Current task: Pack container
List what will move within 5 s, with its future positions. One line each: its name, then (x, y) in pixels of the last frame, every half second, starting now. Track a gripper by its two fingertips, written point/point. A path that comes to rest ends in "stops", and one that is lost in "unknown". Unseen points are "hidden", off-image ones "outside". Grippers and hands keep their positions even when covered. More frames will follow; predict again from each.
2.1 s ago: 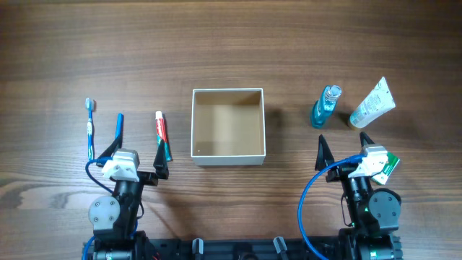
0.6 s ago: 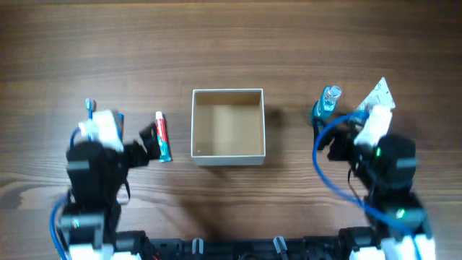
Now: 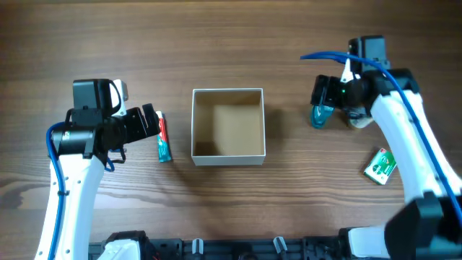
blue mouthwash bottle: (325, 107) (321, 104) (289, 96) (222, 105) (213, 110) stops
white lotion tube: (373, 105) (373, 105) (373, 105) (373, 105) (373, 105) (373, 105) (373, 105) (373, 105) (332, 95) (263, 87) (239, 99)
robot's left gripper: (122, 129)/(157, 119) (121, 129)/(157, 119) (121, 128)/(157, 118) (100, 142)/(138, 130) stops
robot's right gripper: (315, 96)/(349, 104) (324, 96)/(335, 99) (268, 78)/(283, 76) (215, 97)/(228, 95) (205, 102)/(224, 99) (199, 105)/(222, 98) (350, 54)/(390, 67) (363, 97)/(392, 103) (359, 99)/(361, 100) (250, 90)/(253, 89) (236, 93)/(253, 91)

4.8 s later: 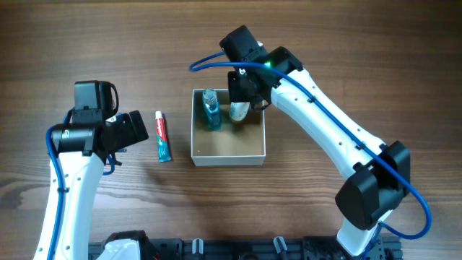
green and white soap box: hidden hidden (381, 166) (380, 166) (345, 123) (273, 113) (234, 138) (232, 148) stops
red and teal toothpaste tube: (162, 136) (162, 136) (162, 136) (162, 136) (162, 136) (162, 136) (162, 136) (162, 136) (161, 136) hidden (224, 131)
robot's left gripper: (99, 141)/(137, 128) (99, 141)/(137, 128) (99, 139)/(137, 126) (99, 139)/(137, 127) (99, 139)/(137, 127) (99, 139)/(137, 127) (99, 139)/(137, 126) (144, 145)/(176, 136) (161, 135)/(161, 135) (223, 135)/(223, 135) (203, 109)/(227, 139)
robot's right gripper: (243, 90)/(246, 90) (237, 83)/(258, 78) (390, 128)/(415, 156) (367, 149)/(391, 173) (364, 149)/(377, 159) (249, 134)/(260, 119) (247, 123)/(278, 98) (304, 102)/(341, 109) stops

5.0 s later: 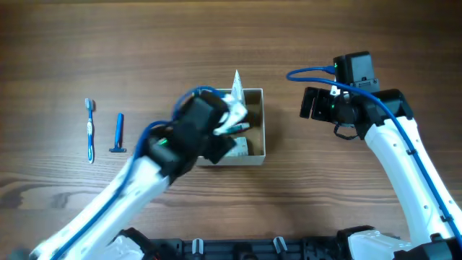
blue razor: (118, 134) (118, 134) (123, 136) hidden (217, 138) (217, 138) (217, 138) (217, 138) hidden (217, 138) (217, 138)
blue and white toothbrush: (90, 130) (90, 130) (90, 130) (90, 130) (90, 130) (90, 130) (90, 130) (141, 116) (207, 125) (227, 137) (227, 138)
robot's left gripper: (203, 109)/(227, 139) (101, 130)/(134, 123) (126, 129)/(130, 129) (190, 103)/(191, 103) (212, 111)/(233, 137) (52, 124)/(88, 110) (86, 132)/(101, 126) (90, 119)/(91, 119) (217, 129)/(218, 130) (211, 101)/(232, 134) (93, 101)/(137, 100)
robot's right gripper: (305, 104)/(341, 111) (305, 105)/(341, 112) (305, 106)/(341, 112) (305, 105)/(341, 112) (305, 104)/(341, 111) (305, 105)/(341, 112) (305, 105)/(341, 112) (305, 105)/(341, 112) (305, 100)/(340, 111) (304, 97)/(340, 104) (316, 82)/(360, 79)

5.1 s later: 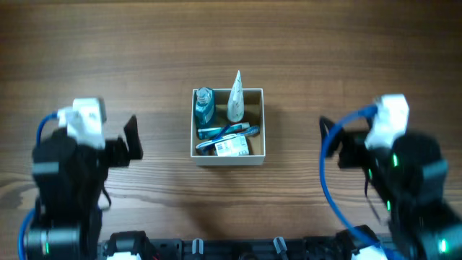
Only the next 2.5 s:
robot's left gripper: (86, 118)/(134, 118) (83, 136)/(132, 135) (84, 136)/(133, 136) (89, 145)/(137, 144) (112, 138)/(152, 138) (113, 139)/(151, 137)
robot's right gripper: (323, 119)/(366, 116) (349, 158)/(389, 162) (326, 134)/(368, 130) stops

